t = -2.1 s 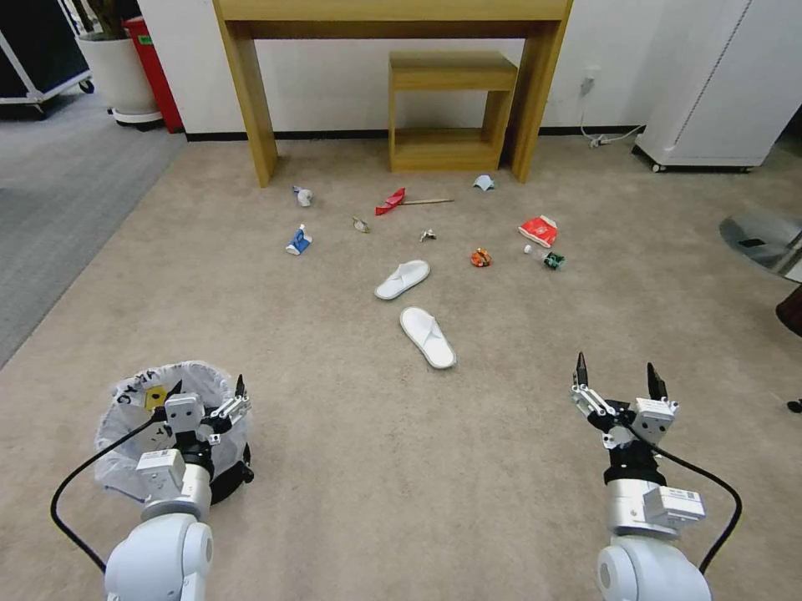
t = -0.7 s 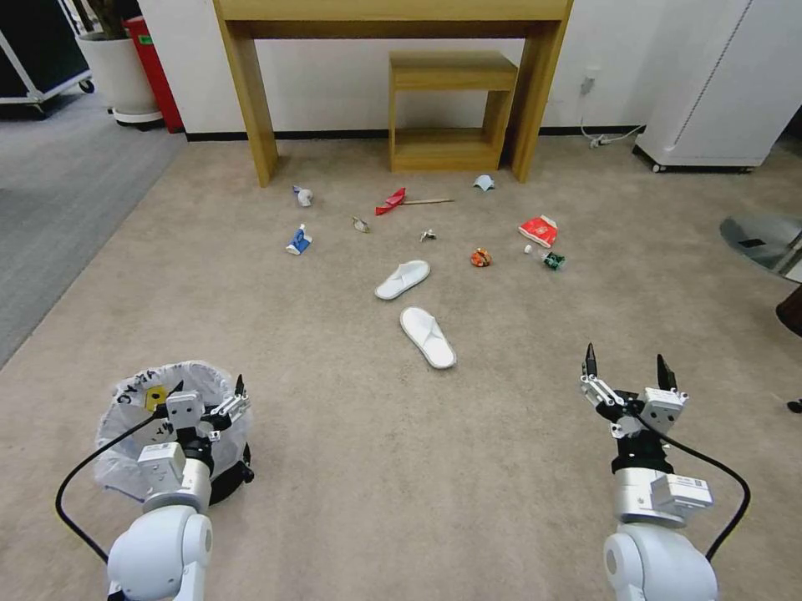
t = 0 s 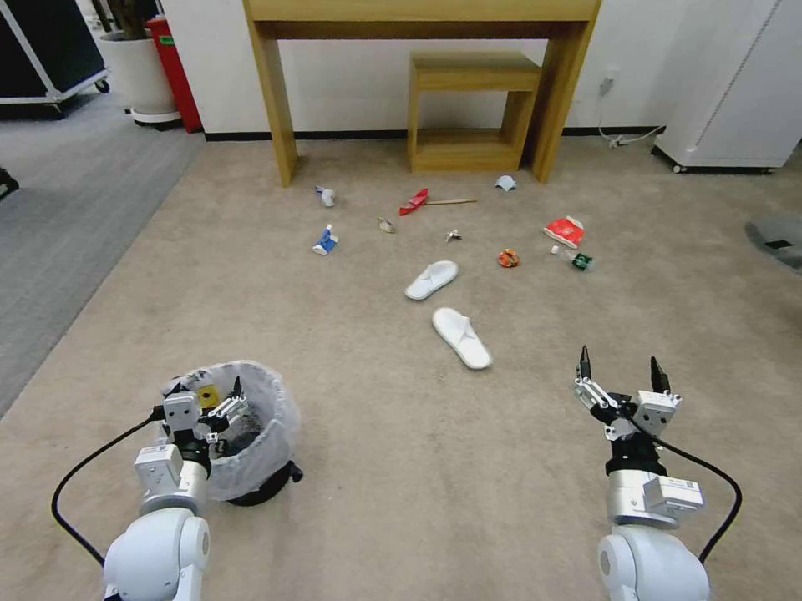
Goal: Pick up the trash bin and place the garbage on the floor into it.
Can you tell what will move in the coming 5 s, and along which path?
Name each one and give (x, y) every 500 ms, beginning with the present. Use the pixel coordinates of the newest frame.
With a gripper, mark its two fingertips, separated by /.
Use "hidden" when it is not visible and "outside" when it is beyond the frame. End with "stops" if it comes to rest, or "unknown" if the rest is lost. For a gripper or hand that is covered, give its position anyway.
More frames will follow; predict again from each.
trash bin with white plastic liner: (231, 433) (256, 434) (256, 434) (251, 452) (251, 452) (251, 452) (251, 452) (251, 452) (249, 452) (251, 448) (252, 444)
white slipper: (461, 338) (477, 339) (477, 339) (481, 348) stops
white slipper: (432, 279) (446, 280) stops
robot's left gripper: (180, 389)/(240, 380) (181, 390)/(241, 382) (179, 392)/(239, 384) (175, 393)/(236, 385) (176, 412)/(231, 401) (157, 436)/(212, 423) (157, 449)/(211, 434) (162, 453)/(216, 439) (172, 453)/(212, 443) (194, 455)/(204, 453) (198, 448)/(199, 448)

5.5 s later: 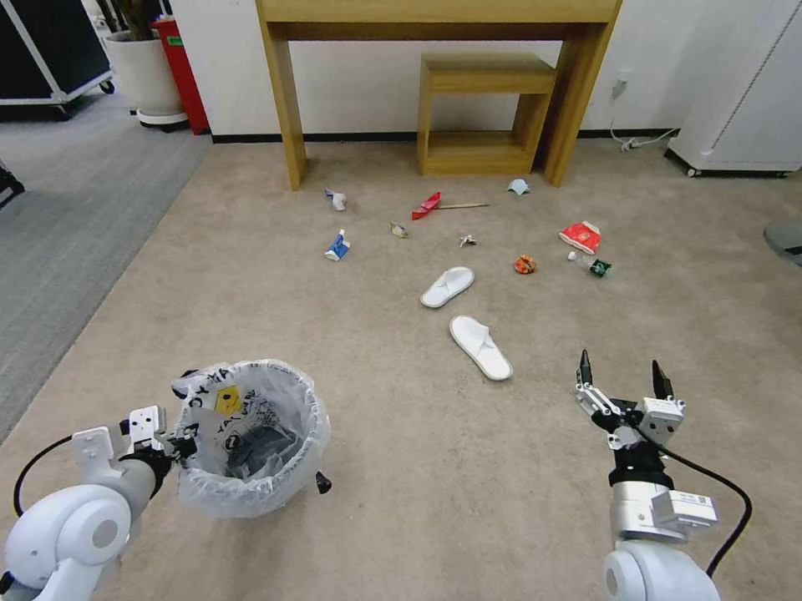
white slipper: (481, 348) (481, 348) (481, 348) (481, 348) (485, 367) (491, 396) (499, 429) (509, 467) (516, 495) (518, 503) (518, 503)
white slipper: (447, 287) (447, 287) (447, 287) (447, 287) (449, 301) (453, 321) (457, 344) (462, 370) (464, 387) stops

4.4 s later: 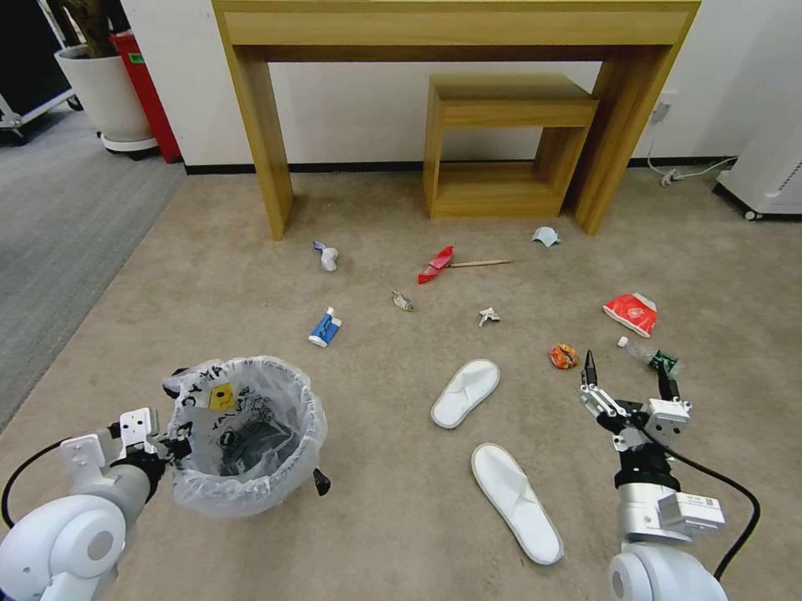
white slipper: (518, 503) (518, 503) (518, 503) (518, 503) (518, 503) (518, 503) (518, 503) (512, 498) (505, 491) (475, 428) (416, 356)
robot's right gripper: (663, 366)/(591, 354) (665, 365)/(593, 353) (640, 381)/(575, 372) (605, 441)/(552, 429) (578, 474)/(530, 471) (551, 475)/(507, 483) (531, 475)/(493, 485) (508, 478)/(490, 484) (501, 479)/(501, 479) (472, 404)/(472, 404) (433, 315)/(432, 315)

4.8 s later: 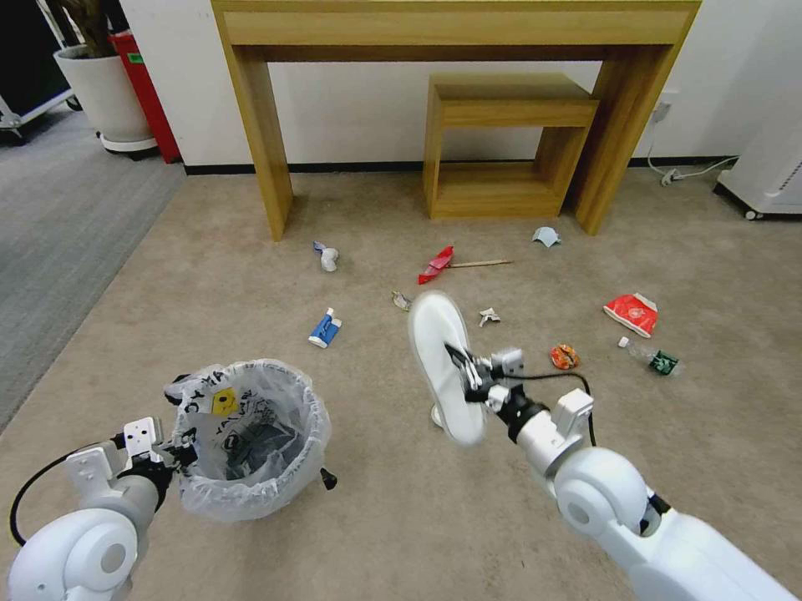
white slipper: (447, 367) (368, 341) (288, 314) (237, 349) (214, 378) (223, 405) (242, 421) stops
robot's left gripper: (194, 432)/(194, 431) (199, 434)/(199, 434) (210, 435)/(210, 434) (208, 432)/(208, 432) (206, 427)/(207, 427) (203, 425)/(203, 425) (201, 424)/(202, 424) (196, 427)/(197, 427) (196, 425)/(197, 425) (196, 419)/(196, 419) (191, 425)/(191, 424)
robot's right gripper: (447, 344)/(447, 344) (407, 286)/(406, 286) (294, 300)/(294, 300) (220, 336)/(219, 336) (211, 368)/(211, 368) (211, 382)/(203, 393) (232, 366)/(202, 410) (298, 288)/(247, 316) (491, 265)/(444, 268) (588, 306)/(534, 302) (605, 342)/(547, 337)

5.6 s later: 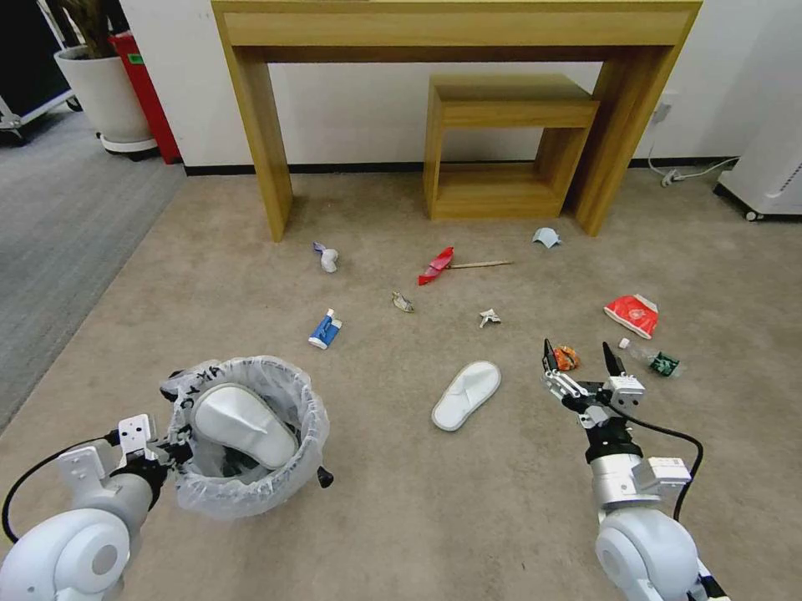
trash bin with white plastic liner: (251, 438) (250, 436) (249, 436) (249, 436) (241, 444) (233, 453) (233, 454) (234, 453) (234, 452) (236, 452) (241, 449)
white slipper: (244, 426) (244, 424) (244, 423) (244, 423) (236, 432) (228, 440) (228, 441) (229, 440) (229, 438) (231, 438) (236, 436)
white slipper: (466, 396) (468, 409) (470, 424) (472, 439) (474, 445) stops
robot's left gripper: (190, 427)/(190, 427) (190, 426)/(190, 425) (189, 425)/(190, 425) (189, 426)/(190, 426) (184, 433)/(184, 433) (171, 444)/(171, 444) (172, 445)/(173, 445) (172, 446)/(173, 445) (173, 444)/(174, 444) (174, 444)/(175, 444) (181, 441)/(182, 441)
robot's right gripper: (607, 346)/(548, 342) (603, 346)/(545, 342) (599, 343)/(544, 339) (596, 344)/(540, 341) (593, 345)/(536, 343) (584, 350)/(530, 345) (544, 402)/(502, 380) (509, 438)/(472, 414) (495, 446)/(458, 426) (489, 446)/(462, 433) (478, 440)/(470, 437)

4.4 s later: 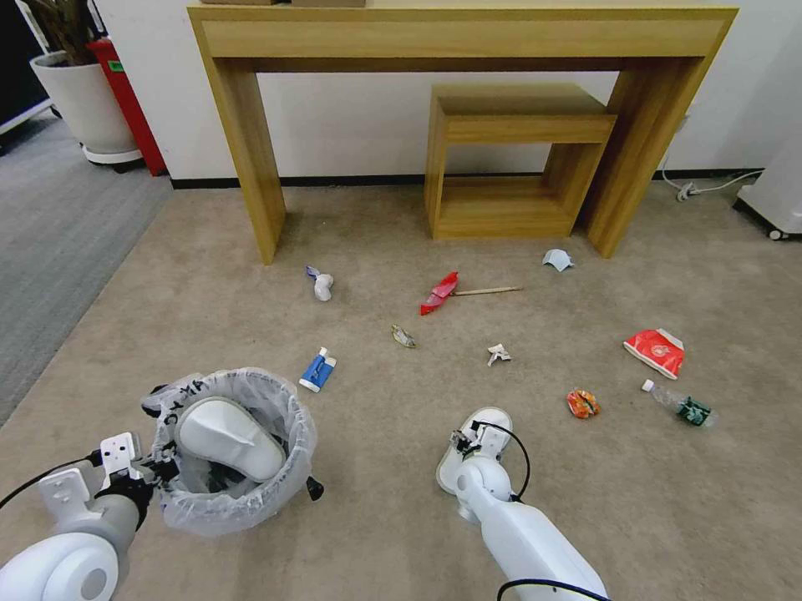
trash bin with white plastic liner: (234, 452) (241, 449) (241, 449) (245, 448) (256, 449) (260, 453) (259, 455) (259, 452) (259, 449) (257, 451) (251, 457)
white slipper: (229, 438) (236, 436) (236, 435) (240, 434) (251, 434) (254, 436) (253, 437) (253, 435) (253, 432) (252, 433) (244, 441)
white slipper: (475, 451) (472, 449) (476, 441) (477, 385) (420, 278) (322, 277) (255, 337) (239, 370) (223, 403) (243, 437) (237, 444)
robot's left gripper: (173, 444)/(174, 444) (180, 442)/(180, 442) (183, 440)/(183, 440) (185, 442)/(186, 442) (195, 438)/(196, 438) (197, 444)/(197, 444) (194, 443)/(195, 442) (194, 441)/(194, 441) (193, 440)/(194, 440) (191, 441)/(192, 441) (186, 449)/(187, 449)
robot's right gripper: (492, 446)/(460, 431) (478, 439)/(468, 436) (477, 439)/(477, 439) (480, 382)/(480, 382) (436, 264)/(436, 264) (302, 271)/(301, 271) (239, 352)/(238, 352) (203, 385)/(203, 385) (222, 401)/(220, 405) (248, 370)/(222, 408) (417, 252)/(369, 275)

